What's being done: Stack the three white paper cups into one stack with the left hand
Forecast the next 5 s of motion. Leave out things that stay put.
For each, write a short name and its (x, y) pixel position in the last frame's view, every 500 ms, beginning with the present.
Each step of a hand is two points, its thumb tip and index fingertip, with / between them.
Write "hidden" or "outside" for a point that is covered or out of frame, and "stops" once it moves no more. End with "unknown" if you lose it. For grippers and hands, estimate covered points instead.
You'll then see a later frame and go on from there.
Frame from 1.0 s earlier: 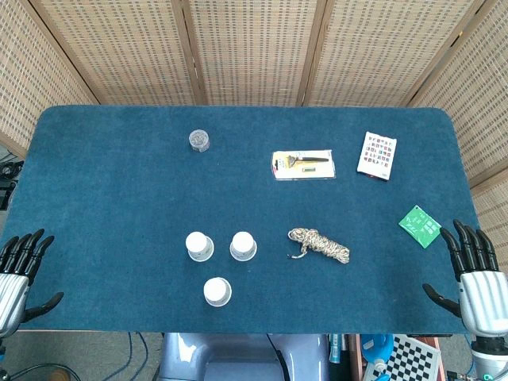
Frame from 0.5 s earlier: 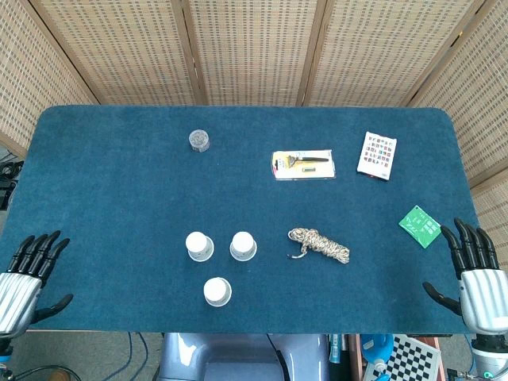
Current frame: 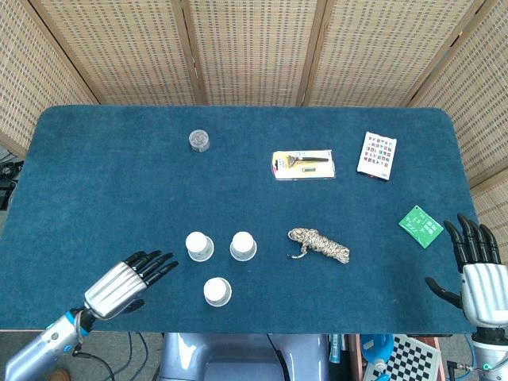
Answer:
white paper cup: (217, 291) (217, 291) (217, 291) (221, 292) (232, 275) (236, 249) (240, 243) stops
left robot hand: (144, 302)/(178, 263) (196, 298)/(225, 277) (208, 297)/(233, 277) (213, 297)/(235, 279) (222, 280)/(243, 260) (226, 256)/(245, 232) (228, 251)/(253, 219) (216, 255)/(248, 212) (183, 258)/(212, 213) (188, 263)/(213, 225) (187, 256)/(201, 229)
right robot hand: (426, 279)/(444, 221) (433, 276)/(453, 219) (436, 275)/(459, 217) (437, 275)/(460, 217) (436, 274)/(459, 216) (437, 273)/(460, 215) (438, 273)/(461, 215) (437, 273)/(460, 216) (435, 274)/(458, 217) (440, 272)/(464, 216) (438, 274)/(463, 216)

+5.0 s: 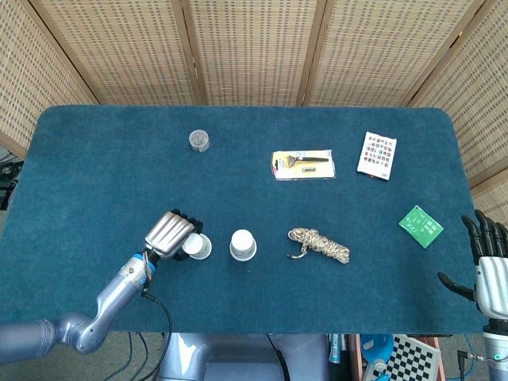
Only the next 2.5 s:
white paper cup: (197, 246) (209, 236) (224, 238) (233, 239) (242, 237) (243, 242)
left robot hand: (187, 256)/(201, 229) (197, 248)/(210, 219) (213, 250)/(226, 221) (221, 251)/(236, 220) (222, 250)/(243, 207) (199, 242)/(215, 192)

